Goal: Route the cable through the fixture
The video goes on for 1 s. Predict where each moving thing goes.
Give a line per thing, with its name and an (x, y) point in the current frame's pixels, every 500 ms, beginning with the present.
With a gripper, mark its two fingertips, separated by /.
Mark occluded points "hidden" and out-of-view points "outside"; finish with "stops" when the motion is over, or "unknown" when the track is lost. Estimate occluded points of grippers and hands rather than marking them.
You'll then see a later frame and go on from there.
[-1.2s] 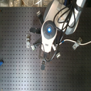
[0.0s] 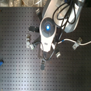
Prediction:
robot's right gripper: (48, 36)/(48, 35) (48, 34)/(48, 33) (47, 34)/(47, 33)

